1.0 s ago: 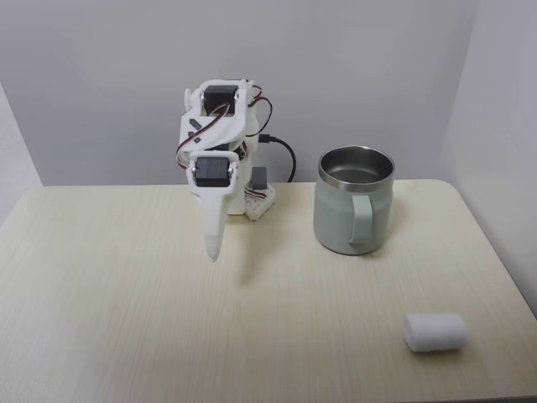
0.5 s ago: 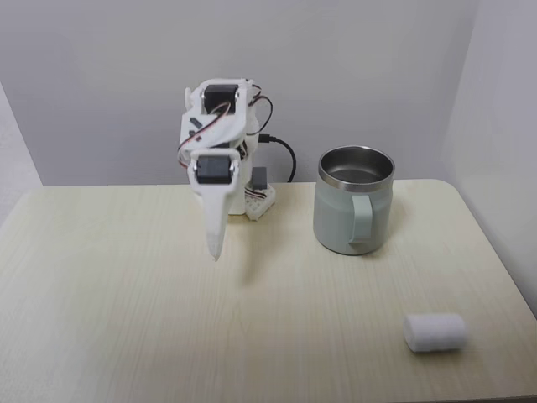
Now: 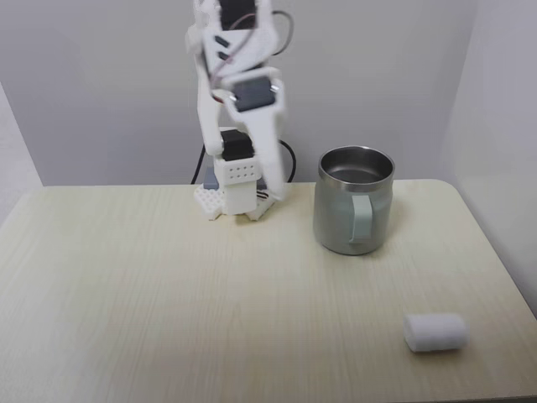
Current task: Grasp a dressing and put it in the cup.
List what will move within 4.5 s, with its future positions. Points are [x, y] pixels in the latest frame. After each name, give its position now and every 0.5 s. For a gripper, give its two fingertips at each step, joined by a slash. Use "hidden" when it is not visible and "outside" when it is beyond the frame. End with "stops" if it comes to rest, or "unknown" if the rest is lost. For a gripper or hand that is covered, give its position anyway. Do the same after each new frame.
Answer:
white gauze roll: [435, 332] [435, 332] [435, 332] [438, 329] [448, 289] [451, 193] [394, 118] [353, 143] [345, 142] hidden
white robot gripper: [277, 195]/[280, 200] [378, 257]/[397, 285] [420, 307]/[443, 345] [431, 322]/[448, 348] [443, 284]/[461, 300] [441, 191]/[467, 201] [381, 119]/[412, 120] [341, 142]/[368, 142] [334, 143]/[375, 137] [336, 141]/[397, 128]

